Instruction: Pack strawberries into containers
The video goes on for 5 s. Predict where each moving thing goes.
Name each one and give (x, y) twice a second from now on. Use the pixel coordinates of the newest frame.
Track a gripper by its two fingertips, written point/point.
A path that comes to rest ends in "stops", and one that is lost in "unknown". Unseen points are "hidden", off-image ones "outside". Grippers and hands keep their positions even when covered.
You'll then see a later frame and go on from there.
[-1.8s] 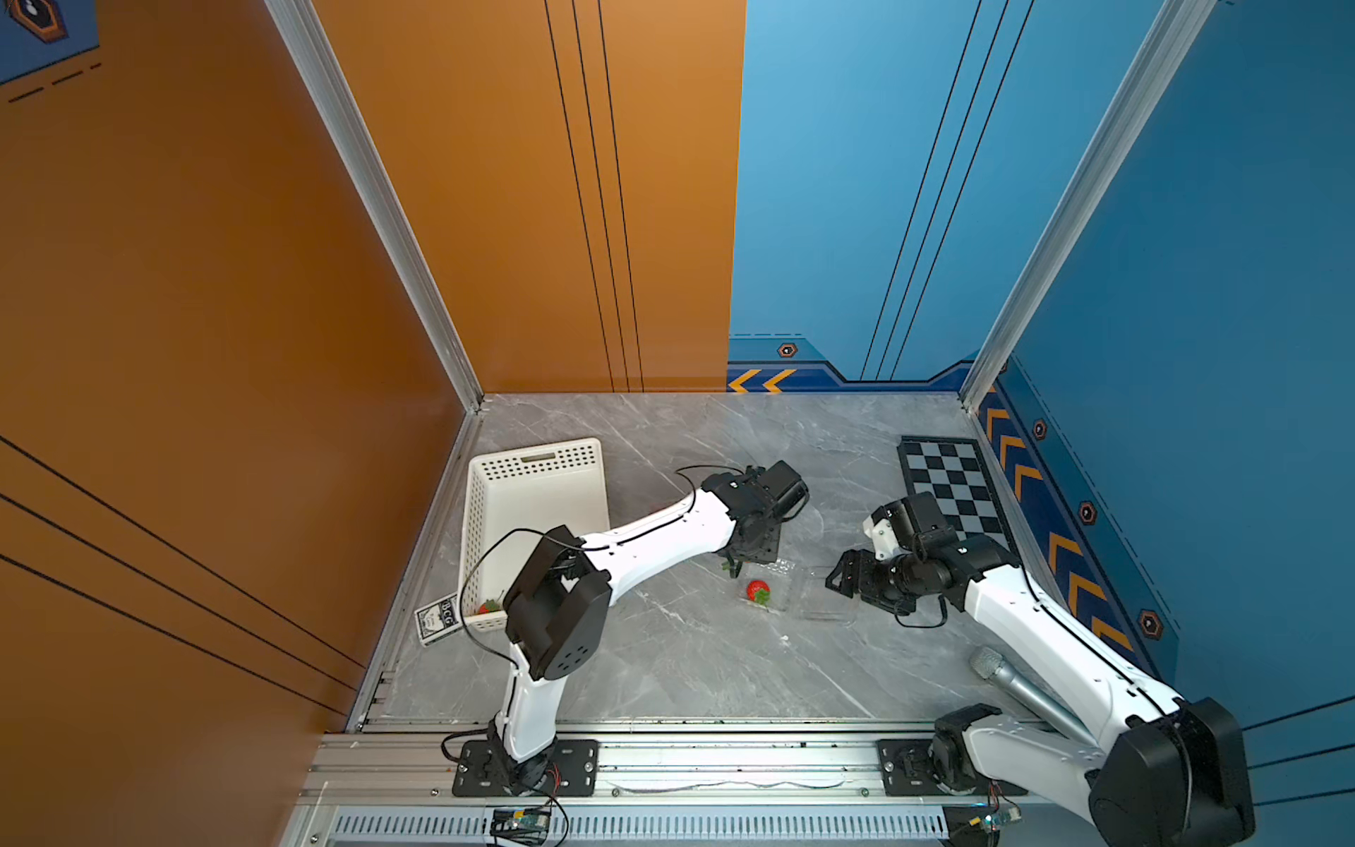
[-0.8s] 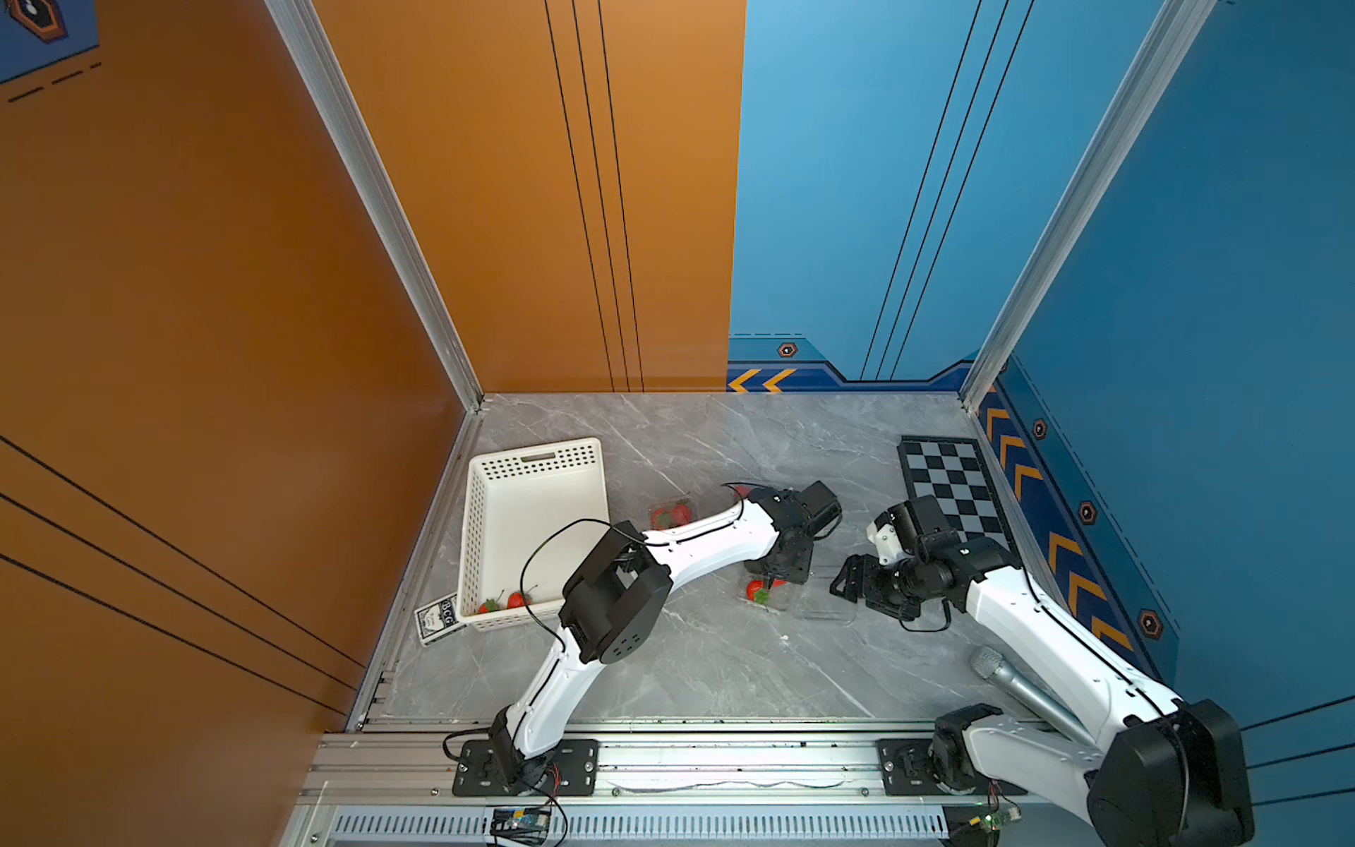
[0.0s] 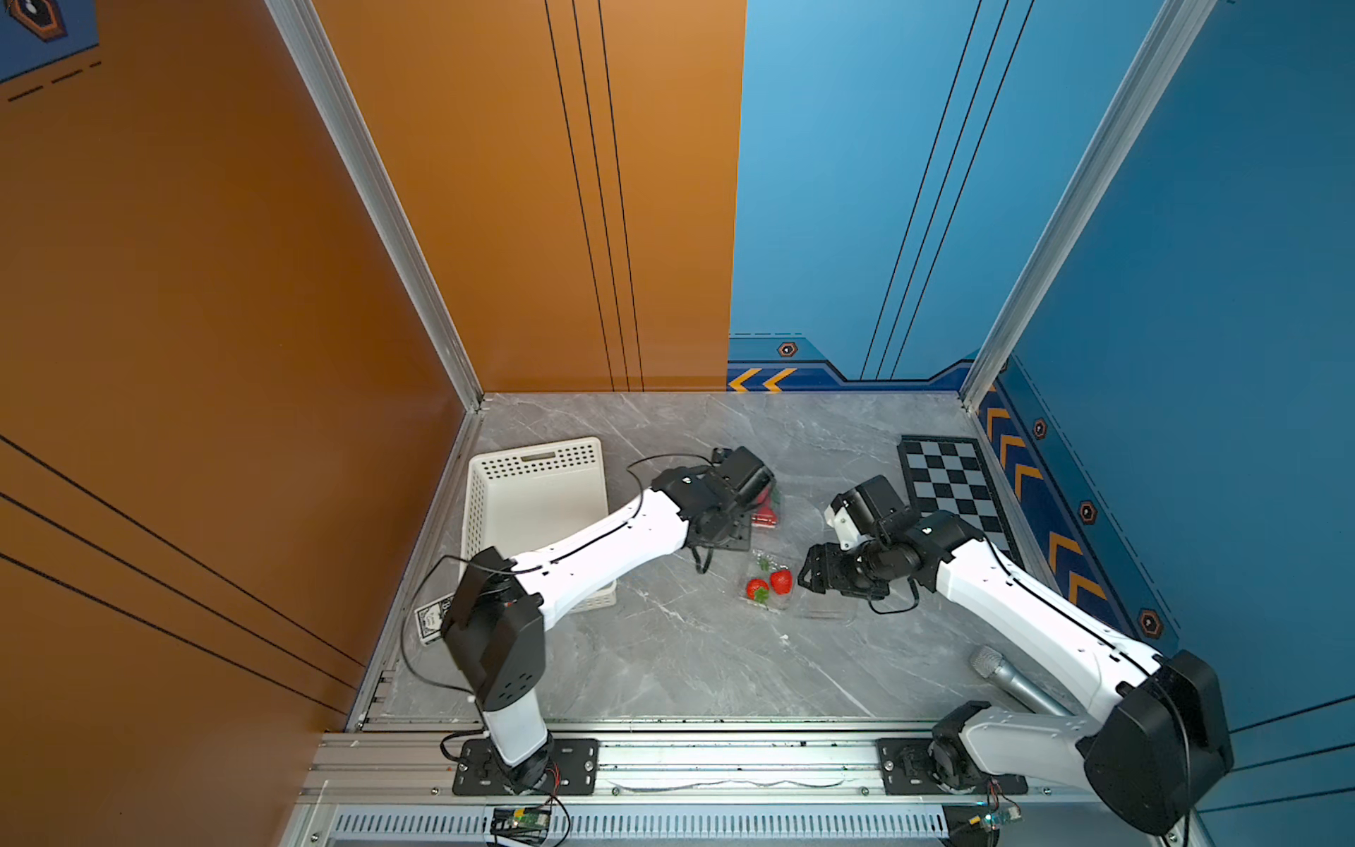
red strawberry: hidden (517, 599) (517, 599) (517, 599) (519, 599) (525, 597) (536, 594) (557, 580) (595, 547) (664, 548) (755, 573)
robot's left gripper: (706, 529)/(739, 532) (513, 564)/(549, 546) (510, 590)/(544, 575) (507, 592)/(540, 577) (511, 600)/(543, 585) (519, 611)/(550, 597) (533, 609)/(552, 601) (541, 605)/(561, 598) (558, 553)/(578, 546) (701, 532)/(721, 534) (759, 567)/(779, 573)
robot's right gripper: (799, 582)/(835, 587) (750, 574)/(787, 573) (729, 565)/(764, 562) (725, 562)/(758, 560) (729, 564)/(762, 563) (742, 562)/(774, 562) (748, 558)/(780, 559) (750, 558)/(783, 559) (763, 553)/(796, 557) (842, 566)/(875, 582) (855, 583)/(890, 601)

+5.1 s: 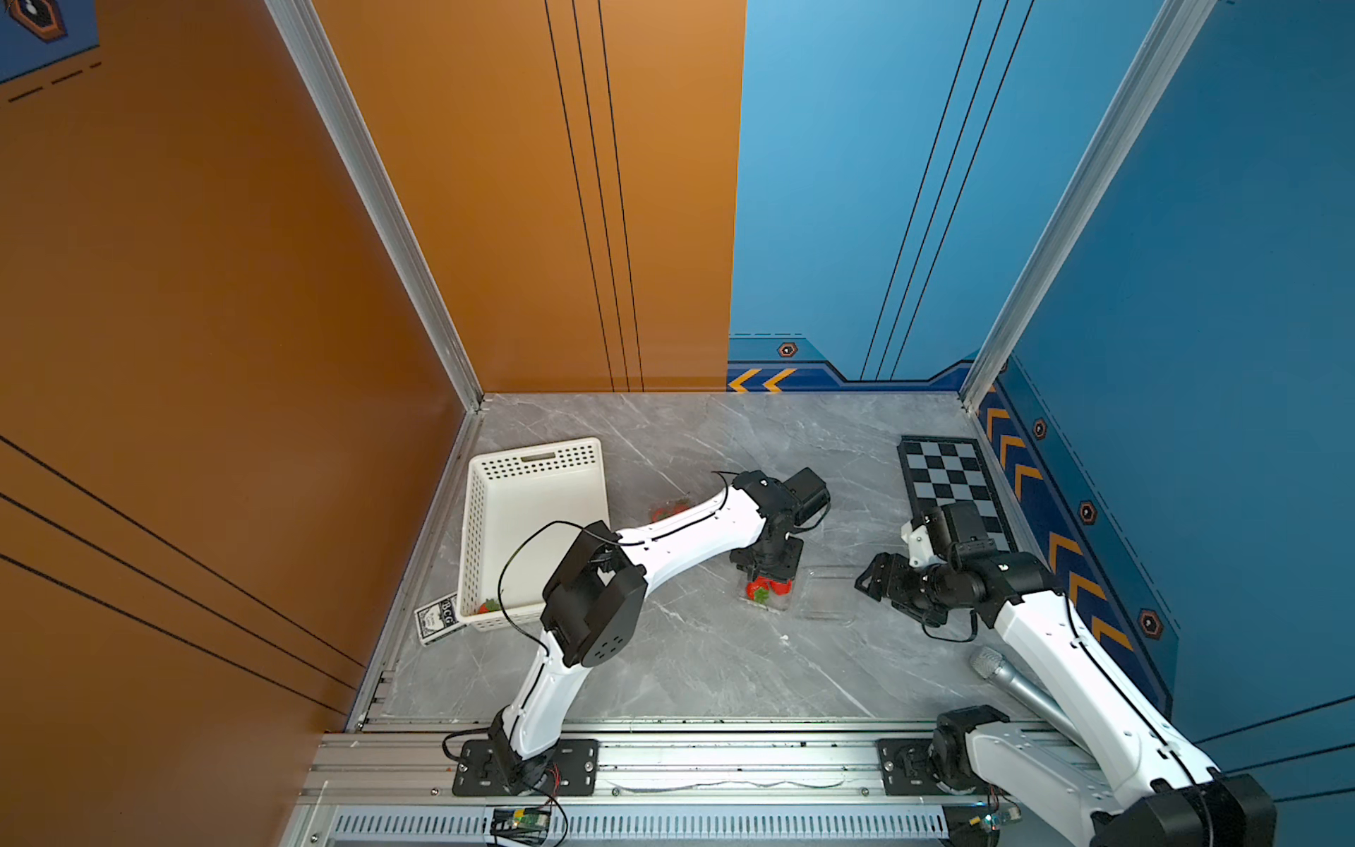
robot's left gripper: (759, 569)/(779, 575) (769, 583)/(788, 590) (770, 591)/(789, 597) (765, 590)/(794, 599) (754, 558)/(784, 566) (563, 544)/(597, 533) (504, 584)/(535, 567) (485, 601)/(517, 583) (478, 613)/(511, 598) (490, 618)/(522, 606) (503, 616)/(534, 606)
robot's right gripper: (857, 584)/(891, 602) (859, 587)/(894, 605) (859, 589)/(895, 608) (858, 590)/(894, 608) (851, 587)/(889, 604) (845, 566)/(886, 576) (736, 555)/(775, 551) (664, 575)/(700, 566) (666, 569)/(702, 562) (688, 568)/(724, 562) (711, 560)/(747, 556)

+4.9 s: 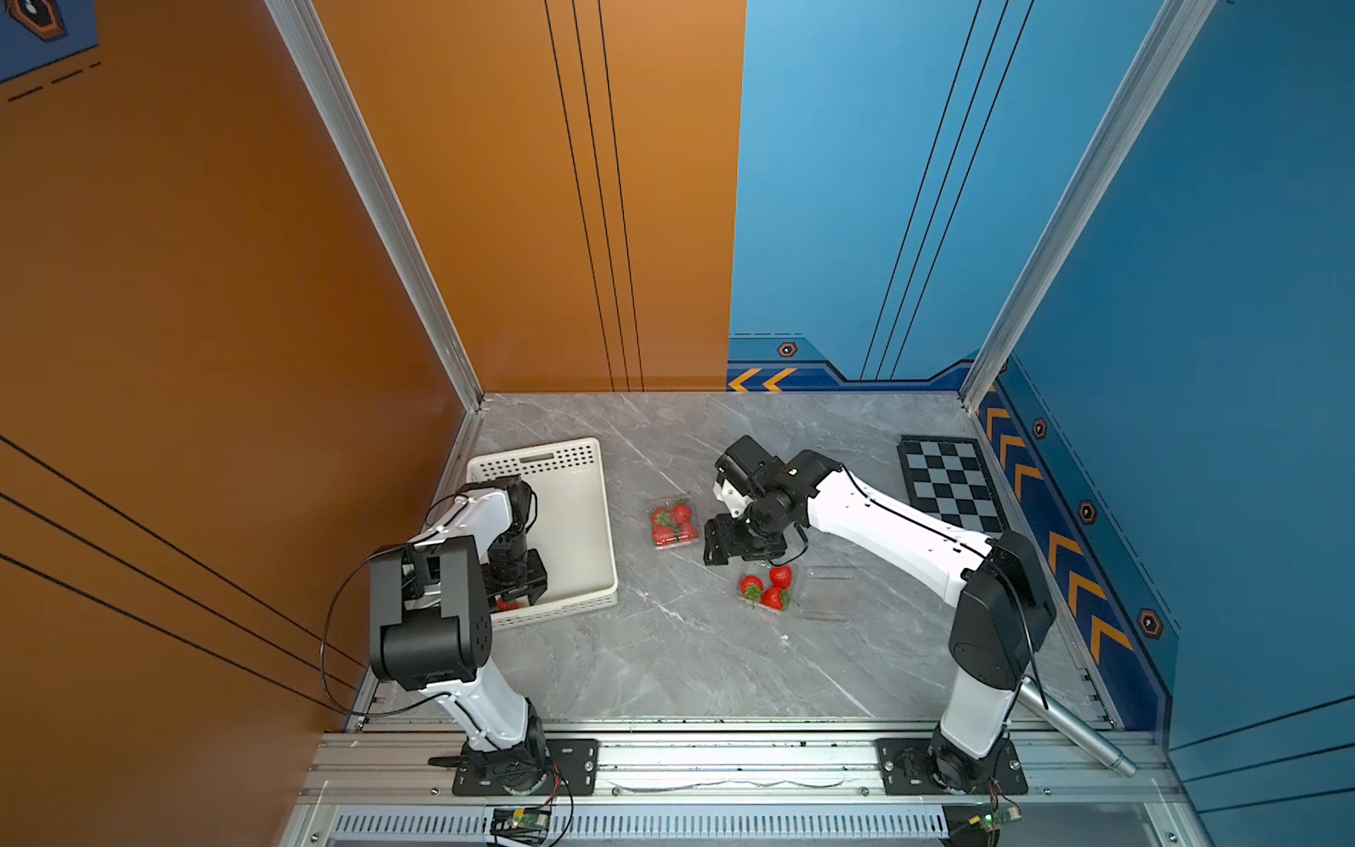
red strawberry: (506, 603) (517, 601) (521, 599) (523, 597) hidden hidden hidden hidden hidden (541, 533) (544, 531)
robot's left gripper: (500, 616)/(531, 605) (515, 619)/(545, 610) (519, 617)/(548, 608) (520, 608)/(547, 599) (523, 603)/(546, 595) (532, 596)/(548, 591) (533, 594)/(551, 589) (534, 573)/(560, 564) (535, 546)/(564, 537) stops
robot's right gripper: (706, 561)/(743, 557) (752, 559)/(788, 559) (766, 557)/(801, 561) (764, 559)/(798, 562) (762, 560)/(797, 563) stops

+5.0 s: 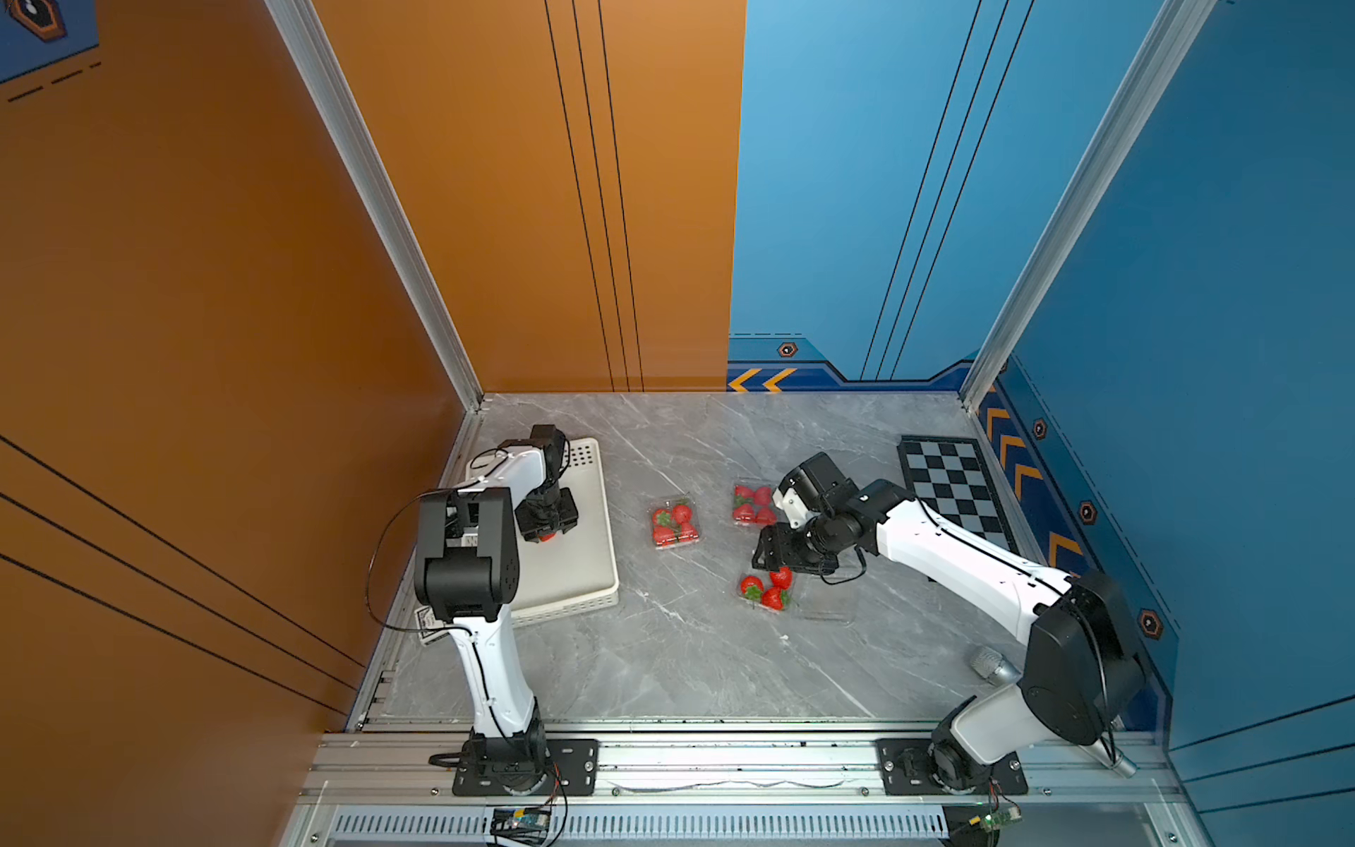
red strawberry: (544, 531) hidden hidden hidden hidden hidden (544, 515) (546, 515) (551, 522) (558, 523) (583, 519)
robot's left gripper: (539, 539)/(562, 532) (543, 536)/(559, 531) (545, 535)/(559, 530) (541, 536)/(562, 530) (530, 522)/(558, 514) (533, 521)/(560, 513) (536, 519)/(559, 513) (541, 519)/(559, 515) (547, 525)/(565, 520) (552, 525)/(571, 519) (577, 520)/(597, 517)

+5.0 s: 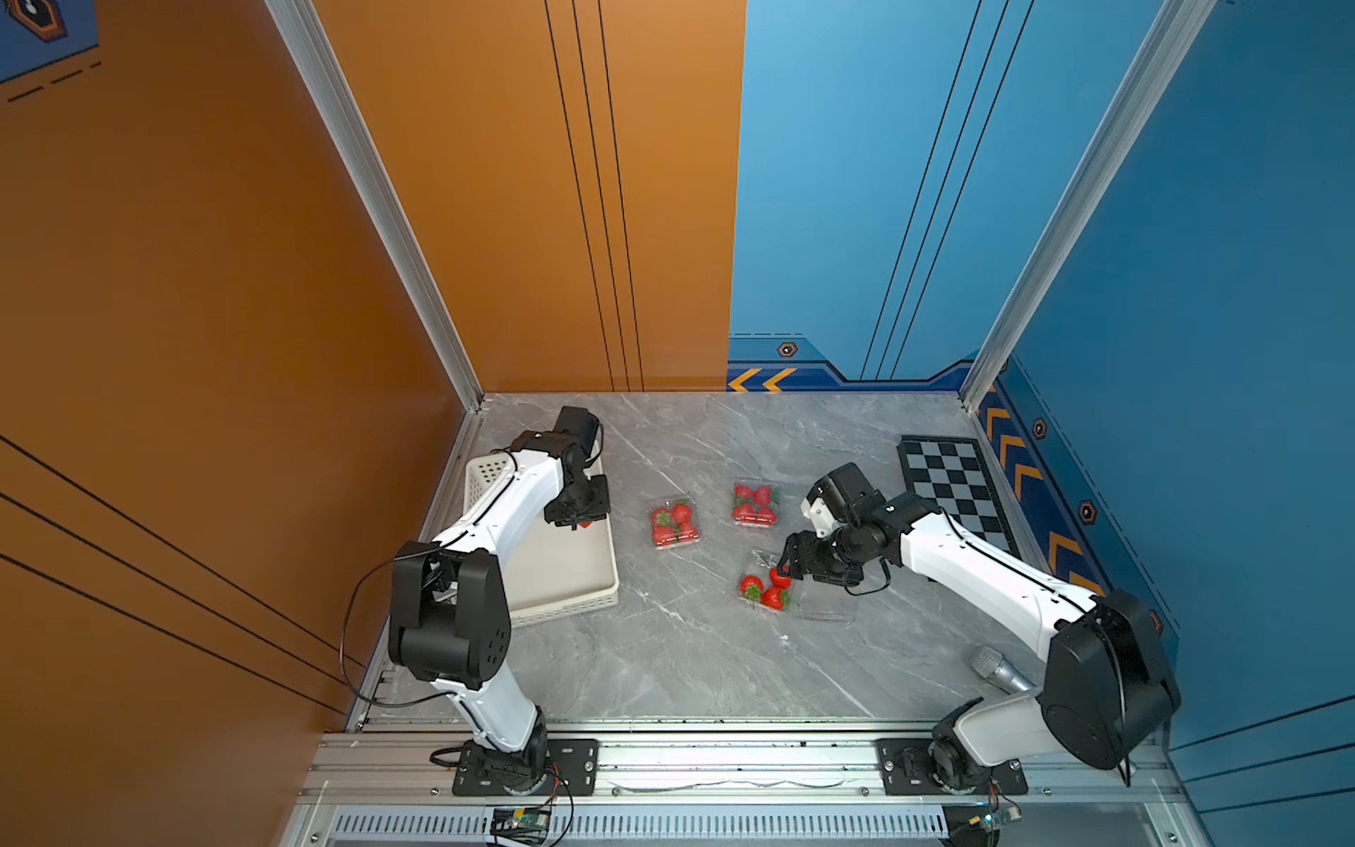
red strawberry: (584, 519) hidden hidden hidden hidden hidden hidden (758, 572) stops
robot's left gripper: (580, 520)/(600, 516) (677, 530)/(698, 533) (752, 559)/(772, 566) (753, 571)/(772, 578) (757, 569)/(776, 576) (754, 568)/(777, 577) (748, 568)/(771, 576) (728, 551)/(752, 559) (691, 560)/(715, 565) (699, 563)/(724, 566) (697, 569)/(722, 570)
robot's right gripper: (779, 572)/(813, 577) (803, 578)/(838, 587) (828, 575)/(862, 587) (840, 589)/(876, 602) (844, 594)/(880, 607) (844, 594)/(880, 607) (843, 594)/(880, 608) (838, 598)/(878, 613) (837, 602)/(878, 619) (832, 605)/(874, 623) (822, 600)/(863, 619)

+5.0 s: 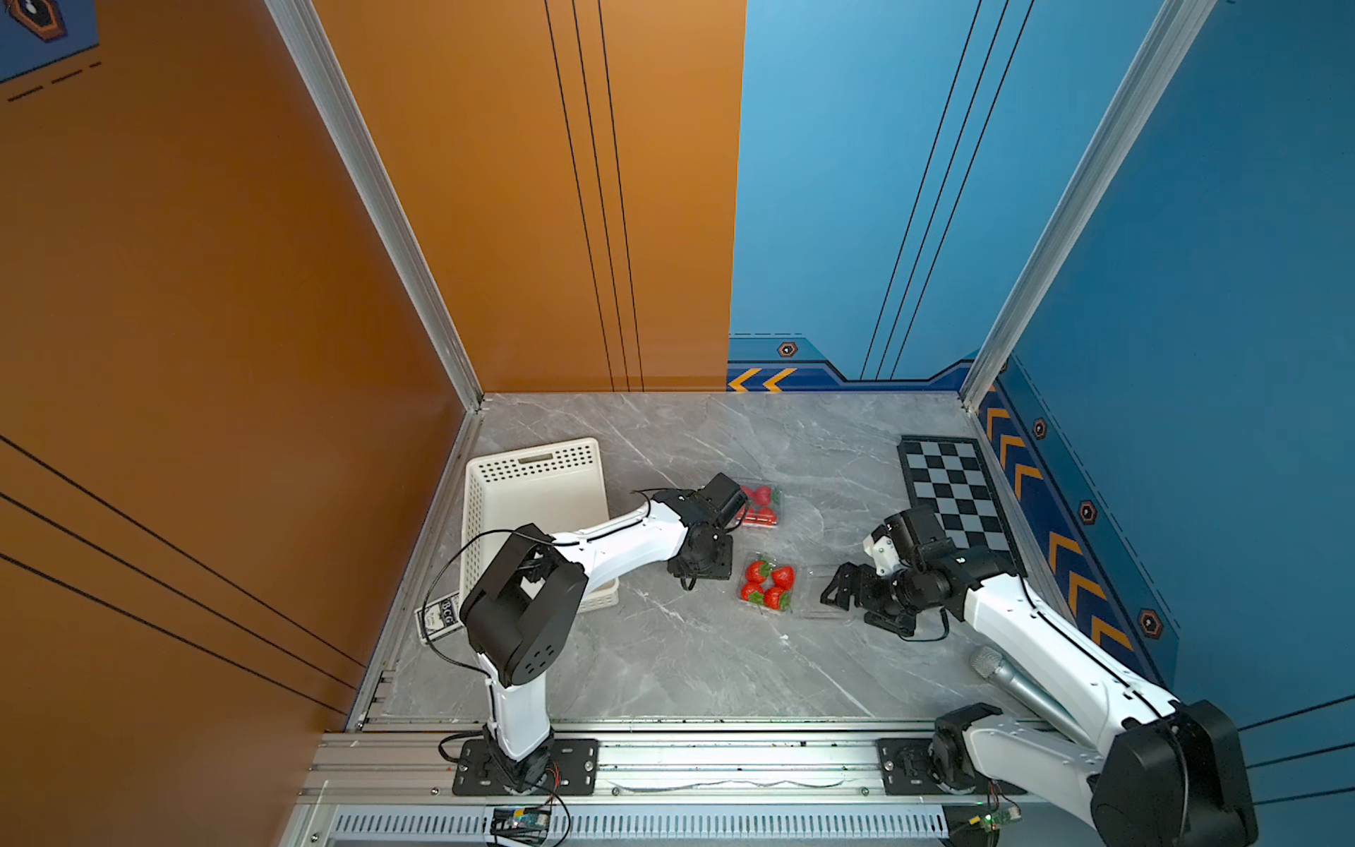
red strawberry: (758, 572) (758, 572) (758, 572) (756, 572) (756, 574) (756, 574) (756, 574) (758, 574) (764, 578) (783, 582) (785, 582)
red strawberry: (752, 593) (752, 593) (751, 592) (749, 591) (749, 591) (749, 591) (750, 591) (752, 591) (758, 593) (777, 597) (779, 597)
clear plastic clamshell container: (794, 589) (786, 586) (771, 584) (766, 585) (764, 587) (764, 587) (765, 587) (766, 587) (773, 589) (794, 595) (796, 595)
robot's left gripper: (697, 569)/(722, 570) (694, 568)/(718, 569) (680, 558)/(704, 557) (680, 559)/(704, 557) (702, 566)/(728, 564) (717, 579)/(743, 577) (724, 586)/(746, 583) (733, 586)/(747, 584) (742, 586)/(748, 585) (759, 591)/(772, 589) (758, 600)/(778, 596)
robot's right gripper: (822, 600)/(863, 619) (799, 588)/(837, 606) (762, 560)/(796, 580) (746, 559)/(773, 578) (744, 560)/(769, 578) (748, 560)/(772, 578) (749, 561)/(773, 579) (750, 562)/(774, 580) (755, 565)/(780, 583) (779, 570)/(804, 589) (781, 570)/(807, 590)

